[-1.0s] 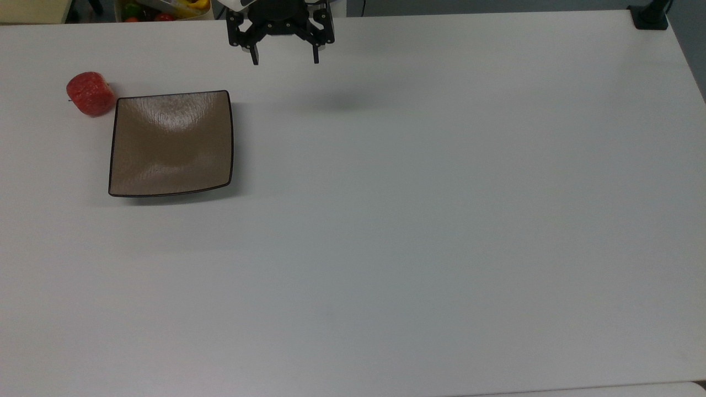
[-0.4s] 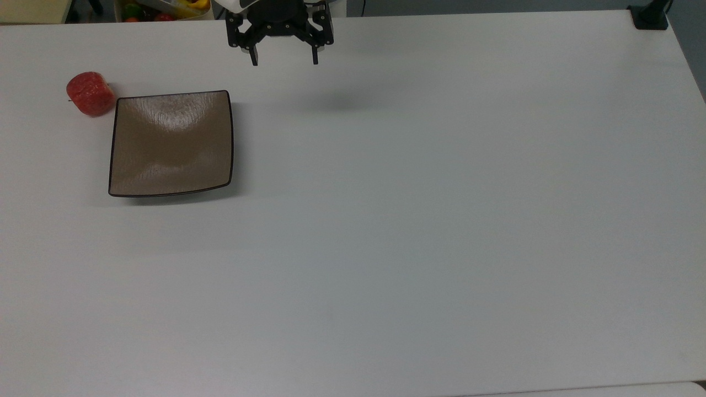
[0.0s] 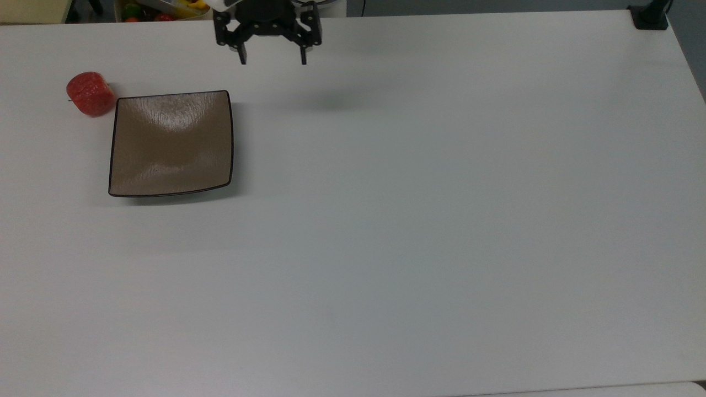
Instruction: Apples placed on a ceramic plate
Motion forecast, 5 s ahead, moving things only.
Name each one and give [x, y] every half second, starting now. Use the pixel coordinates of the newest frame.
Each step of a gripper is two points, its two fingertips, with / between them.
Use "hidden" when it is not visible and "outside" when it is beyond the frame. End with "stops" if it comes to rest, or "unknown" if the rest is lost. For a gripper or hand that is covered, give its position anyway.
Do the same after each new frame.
red apple: [90, 94] [90, 94] [90, 94] [90, 94] [90, 94] [90, 94] [89, 93] [72, 89] [76, 96] [113, 112] [187, 133]
gripper: [246, 61]/[300, 61] [158, 50]/[209, 60] [91, 39]/[130, 61] [58, 42]/[80, 71] [66, 71]/[84, 101] [72, 77]/[90, 106] [82, 86]/[96, 111] [68, 85]/[81, 107] [56, 81]/[67, 102] [110, 109]/[126, 129] [118, 107]/[140, 134]

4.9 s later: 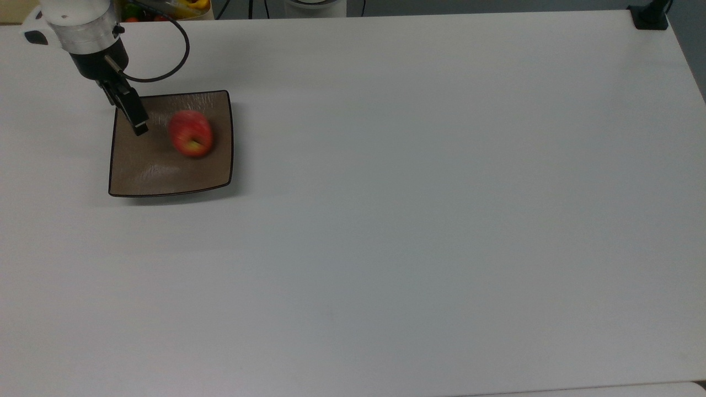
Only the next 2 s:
red apple: [191, 133] [164, 133] [185, 143] [190, 136] [191, 135]
gripper: [118, 107]/[140, 134] [124, 99]/[148, 125] [168, 53]/[213, 67] [254, 52]/[309, 54] [252, 53]/[307, 55]

